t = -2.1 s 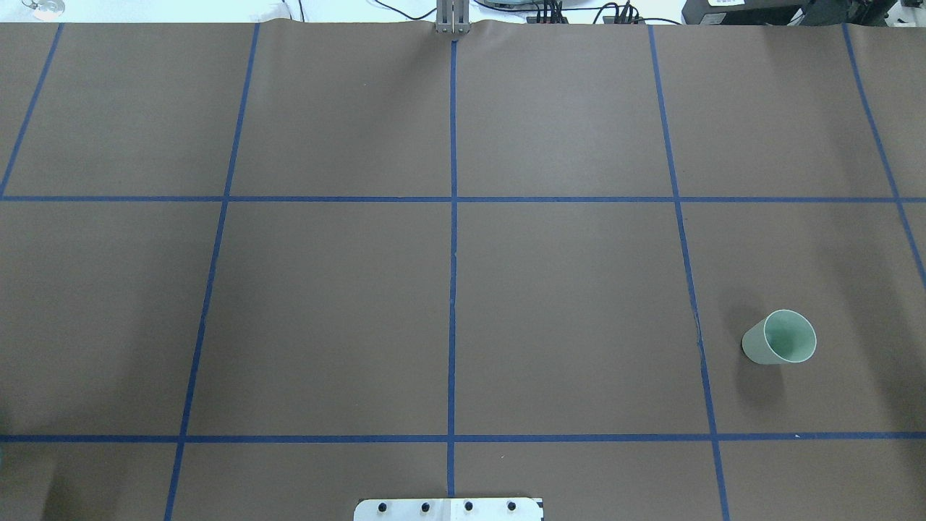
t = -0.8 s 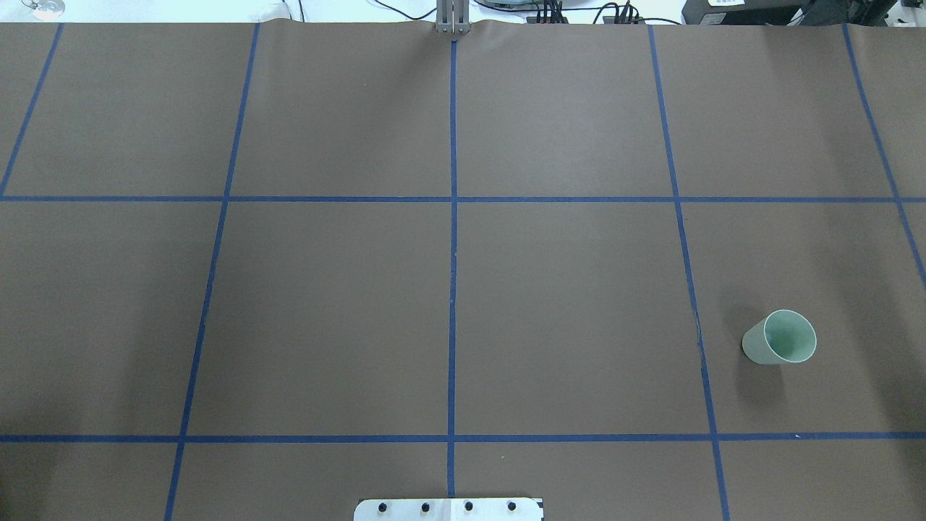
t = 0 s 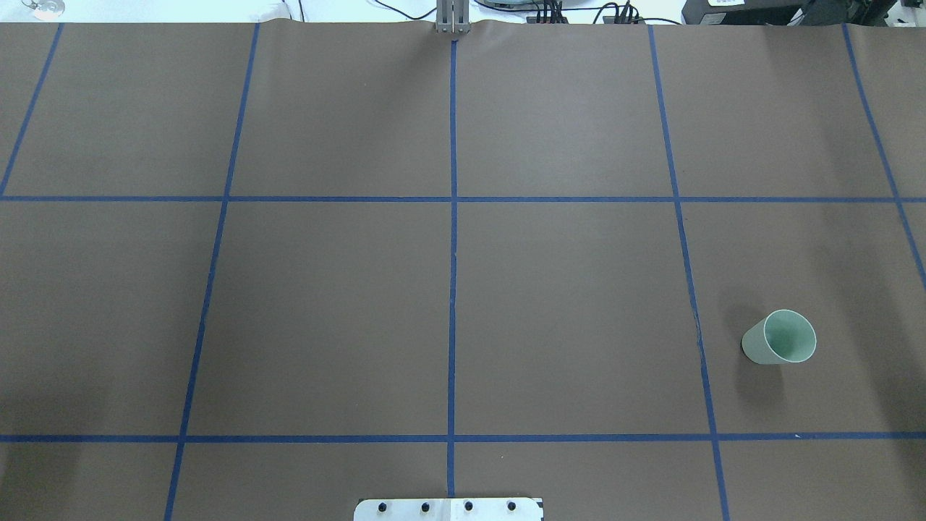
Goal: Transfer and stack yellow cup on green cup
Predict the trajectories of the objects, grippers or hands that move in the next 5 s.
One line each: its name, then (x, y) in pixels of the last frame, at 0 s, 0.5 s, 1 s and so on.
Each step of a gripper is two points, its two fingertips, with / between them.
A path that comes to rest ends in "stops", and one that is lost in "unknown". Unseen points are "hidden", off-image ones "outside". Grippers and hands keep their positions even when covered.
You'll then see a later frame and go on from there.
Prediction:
yellow cup: hidden hidden hidden hidden (33, 60) (144, 92) (279, 179) (386, 240) (440, 279) (462, 289) (474, 286)
robot's left gripper: outside outside outside outside (31, 65)/(80, 68) (158, 94)/(195, 103) (296, 179)/(325, 194) (404, 241)/(435, 256) (447, 278)/(476, 296) (477, 285)/(506, 307) (489, 281)/(519, 303)
robot's right gripper: outside outside outside outside outside (795, 183)/(840, 178) (616, 148)/(664, 148) (508, 169)/(561, 174) (483, 194)/(534, 199) (470, 219)/(518, 224) (473, 238)/(515, 244)

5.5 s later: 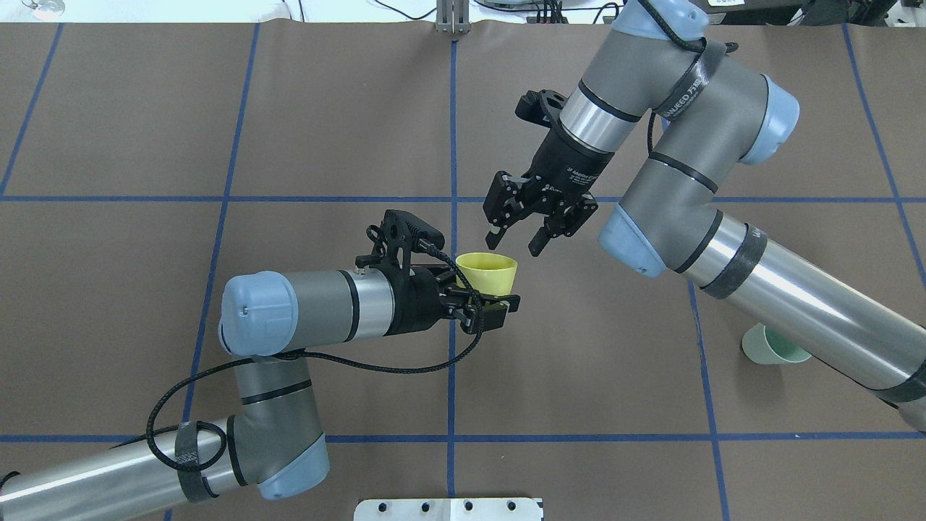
yellow cup: (486, 284) (486, 284) (486, 284) (488, 283) (498, 279) (518, 270) (587, 184) (679, 162) (755, 227) (789, 277) (802, 308)
robot's left gripper: (489, 279)/(519, 301) (489, 279)/(518, 300) (489, 279)/(519, 300) (489, 280)/(519, 301) (491, 281)/(521, 301) (478, 267)/(519, 291) (438, 237)/(482, 256) (344, 176)/(395, 185) (243, 128)/(295, 132) (211, 117)/(264, 122) (208, 117)/(262, 123)
robot's right gripper: (491, 245)/(531, 251) (500, 254)/(537, 259) (492, 273)/(527, 277) (499, 281)/(515, 282) (515, 286)/(520, 286) (535, 264)/(538, 265) (595, 166)/(598, 166) (702, 151)/(704, 150) (784, 215)/(787, 214) (816, 285)/(819, 284) (824, 303)/(827, 302)

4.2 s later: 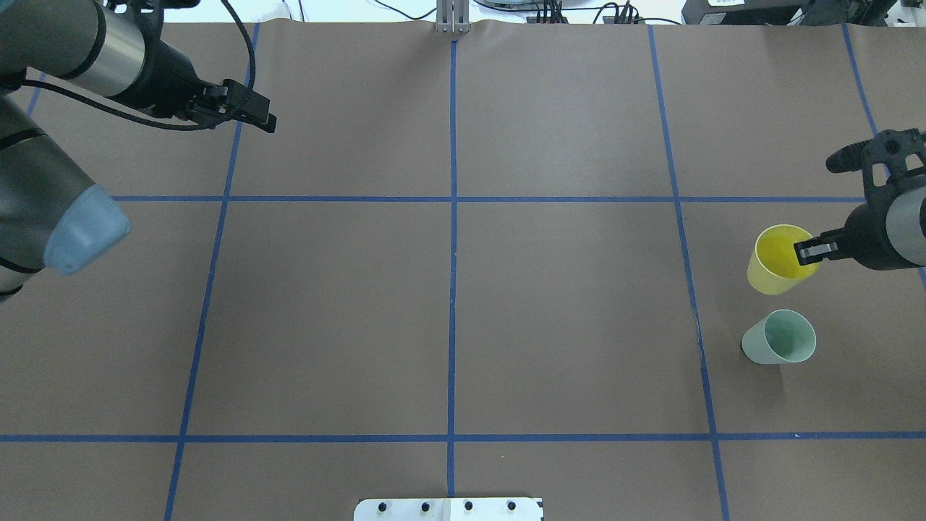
yellow cup: (781, 259) (794, 290) (801, 314) (794, 323) (787, 332) stops
robot's left gripper: (223, 121)/(276, 126) (209, 117)/(263, 122) (208, 118)/(261, 123) (207, 116)/(261, 122) (177, 99)/(232, 109) (1, 38)/(58, 66) outside outside outside outside outside
robot's right gripper: (802, 248)/(805, 247) (821, 297)/(824, 297) (825, 305)/(828, 305) (827, 312)/(829, 311) (808, 314)/(846, 307) (854, 256)/(911, 236) (917, 225)/outside outside outside outside outside

